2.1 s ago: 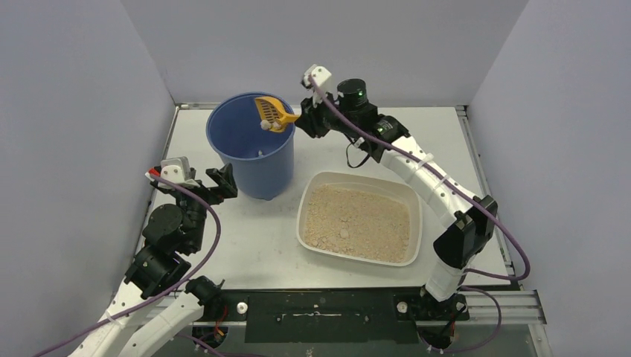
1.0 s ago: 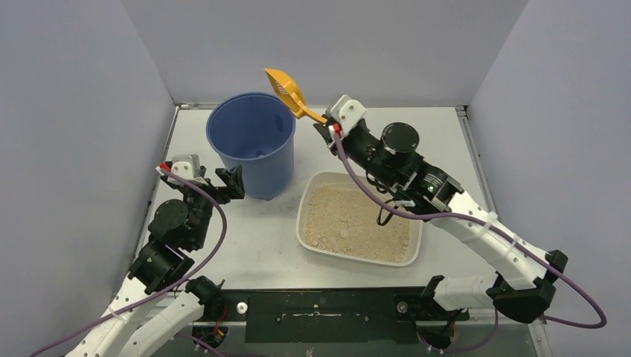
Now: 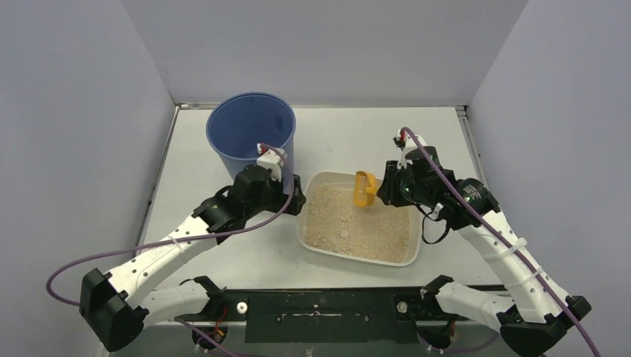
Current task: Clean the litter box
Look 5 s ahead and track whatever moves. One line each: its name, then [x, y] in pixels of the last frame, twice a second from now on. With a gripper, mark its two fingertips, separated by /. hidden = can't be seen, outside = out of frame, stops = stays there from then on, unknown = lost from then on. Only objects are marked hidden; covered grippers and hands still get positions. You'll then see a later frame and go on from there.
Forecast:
yellow litter scoop: [370, 190] [385, 213] [389, 235] [382, 246] [364, 246] [351, 240] [340, 229] [333, 221] [334, 217] [337, 216] [355, 198]
pale litter clump: [344, 234] [344, 234] [344, 235] [341, 236] [330, 235] [319, 229] [317, 222] [317, 217] [319, 215] [326, 214] [346, 194]
robot's left gripper: [277, 192]/[305, 199] [288, 209]/[310, 215] [300, 218]/[304, 219] [300, 215]/[302, 216] [295, 217]/[297, 217] [297, 212]/[299, 212] [301, 201]/[304, 201] [302, 188]/[304, 189] [305, 188]/[308, 189] stops
robot's right gripper: [380, 194]/[386, 193] [398, 212]/[404, 213] [400, 233]/[406, 234] [393, 248]/[398, 250] [379, 253]/[383, 255] [364, 246]/[368, 248] [358, 236]/[360, 239] [353, 229]/[354, 231] [357, 227]/[358, 229] [363, 223]/[363, 225] [379, 211]/[379, 214]

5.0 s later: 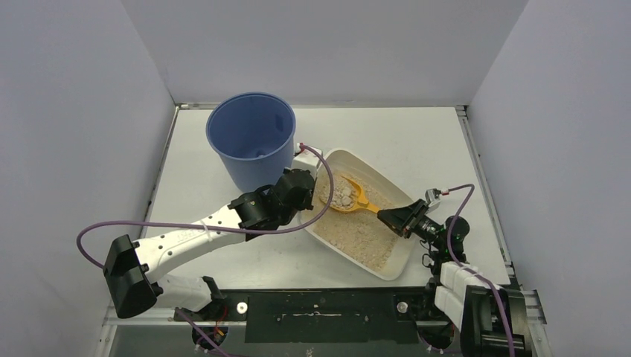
white litter tray: [358, 214] [353, 206] [356, 204] [357, 204] [357, 204] [358, 205] [360, 206] [363, 208] [367, 211] [370, 214] [371, 216]
pale litter clump: [346, 193] [349, 188] [354, 183] [352, 183] [352, 184] [354, 184] [356, 183] [356, 182] [355, 187] [357, 195] [361, 190]
robot's left gripper: [307, 185]/[310, 186] [301, 178]/[304, 178] [302, 178]/[305, 179] [303, 179]/[305, 180] [304, 181]/[307, 181] [306, 181]/[309, 182] [309, 182]/[312, 183] [310, 183]/[313, 184] [313, 192]/[315, 192] [312, 200]/[316, 201] [311, 197]/[328, 201]
robot's right gripper: [379, 211]/[379, 214] [381, 209]/[381, 211] [387, 206]/[386, 208] [388, 206]/[387, 207] [389, 207]/[387, 209] [389, 208]/[388, 209] [390, 209]/[389, 211] [391, 207]/[390, 209] [389, 210]/[389, 212] [388, 216]/[387, 218] [392, 211]/[391, 214]

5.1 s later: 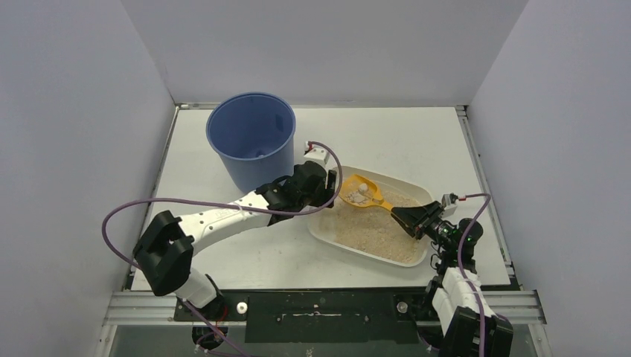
yellow litter scoop: [367, 196] [375, 180] [359, 145] [325, 123] [291, 107] [285, 111] [277, 112] [269, 108] [292, 101] [330, 120] [367, 174]
pale litter clump: [363, 188] [371, 171] [354, 135] [320, 113] [286, 99] [280, 110] hidden hidden hidden hidden hidden
robot's left gripper: [314, 191]/[333, 195] [311, 168]/[337, 177] [274, 145]/[310, 156] [215, 144]/[254, 143] [190, 148]/[227, 138] [190, 146]/[226, 136] [191, 147]/[227, 137] [189, 147]/[225, 137] [193, 146]/[229, 137] [214, 144]/[249, 140] [269, 161]/[300, 168]
robot's right gripper: [393, 209]/[393, 211] [401, 195]/[400, 198] [390, 160]/[389, 162] [352, 124]/[352, 126] [320, 112]/[322, 113] [309, 112]/[313, 110] [290, 128]/[293, 123] [287, 121]/[290, 115] [300, 120]/[304, 114] [352, 129]/[359, 125] [375, 184]/[382, 183]

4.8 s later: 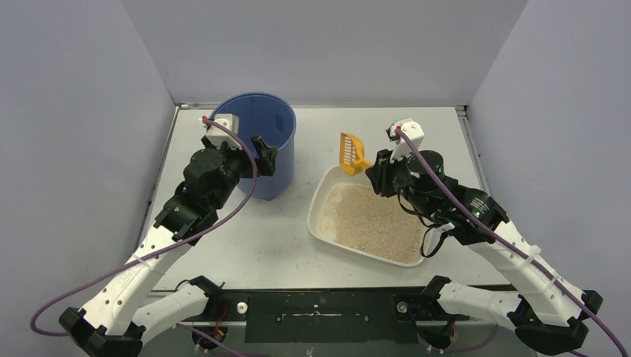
yellow litter scoop: [359, 158] [385, 205] [410, 220] [414, 226] [383, 219] [374, 207] [389, 221] [378, 225] [366, 223] [352, 209] [347, 197]
white litter tray: [371, 216] [371, 216] [371, 216] [371, 216] [371, 217] [371, 217] [368, 217] [362, 218] [359, 216] [359, 212] [359, 209]
robot's left gripper: [245, 147]/[277, 149] [287, 189]/[317, 198] [293, 207]/[321, 215] [308, 214]/[319, 217] [310, 213]/[313, 214] [309, 211]/[312, 212] [309, 210]/[311, 210] [298, 208]/[301, 209] [297, 202]/[300, 203] [300, 196]/[303, 198] [304, 184]/[307, 185]
robot's right gripper: [369, 170]/[375, 167] [391, 209]/[397, 209] [410, 221]/[417, 221] [412, 225]/[419, 225] [385, 216]/[391, 216] [380, 201]/[386, 201] [398, 218]/[404, 219] [393, 225]/[398, 227] [380, 235]/[384, 237] [359, 227]/[362, 229] [357, 213]/[359, 215]

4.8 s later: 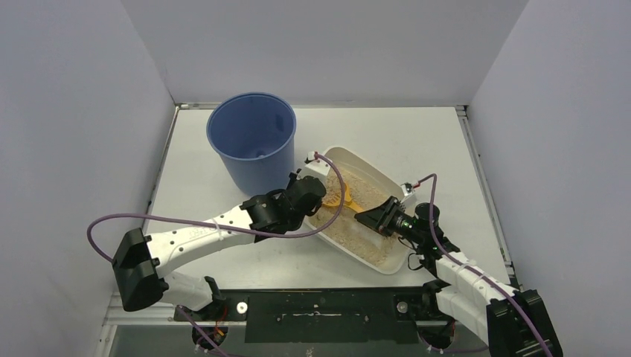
yellow litter scoop: [345, 200] [350, 193] [353, 188] [354, 190] [353, 194] [353, 198] [359, 211] [365, 223] [369, 227] [368, 231] [366, 236]
white litter tray: [359, 210] [359, 208] [360, 207] [361, 210] [362, 215] [363, 219] [369, 231] [375, 244] stops
robot's left gripper: [303, 188]/[306, 190] [306, 181]/[310, 183] [307, 180]/[310, 182] [306, 187]/[309, 189] [301, 199]/[304, 200] [298, 208]/[301, 209] [299, 224]/[302, 224] [309, 249]/[326, 256] [310, 200]/[332, 212] [333, 187]/[348, 207] [334, 183]/[344, 201]
robot's right gripper: [356, 217]/[358, 219] [362, 209]/[363, 210] [367, 210]/[369, 211] [372, 216]/[374, 218] [371, 218]/[371, 220] [371, 221]/[371, 223] [374, 228]/[376, 230] [381, 236]/[384, 238] [385, 244]/[388, 245] [385, 248]/[388, 250] [383, 255]/[386, 256]

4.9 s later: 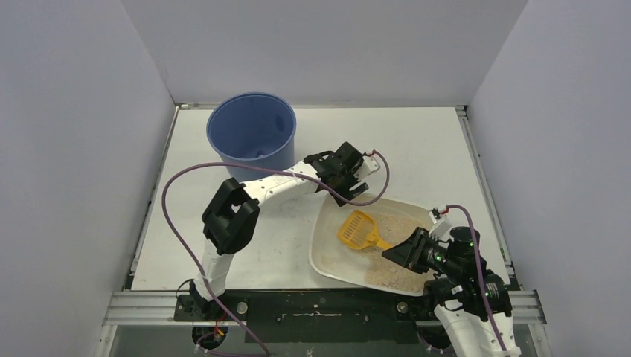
yellow litter scoop: [366, 236] [367, 239] [376, 232] [386, 222] [393, 218] [399, 219] [401, 221] [404, 223] [405, 225] [392, 219] [385, 205]
white litter tray: [374, 244] [378, 244] [385, 229] [376, 213] [376, 210] [376, 210] [376, 209] [375, 209] [376, 211] [369, 215] [369, 215]
robot's left gripper: [333, 181]/[344, 200] [339, 200]/[341, 203] [333, 204]/[335, 206] [313, 218]/[316, 219] [318, 205]/[337, 209] [329, 193]/[343, 199] [338, 184]/[340, 185] [322, 196]/[324, 196] [328, 210]/[331, 209] [320, 214]/[323, 213] [320, 214]/[323, 213]
robot's right gripper: [383, 254]/[387, 255] [383, 256]/[387, 258] [391, 250]/[395, 252] [393, 239]/[397, 242] [399, 232]/[403, 236] [403, 235]/[407, 239] [405, 237]/[409, 240] [404, 237]/[408, 241] [406, 239]/[409, 244] [394, 230]/[396, 235] [393, 217]/[395, 222]

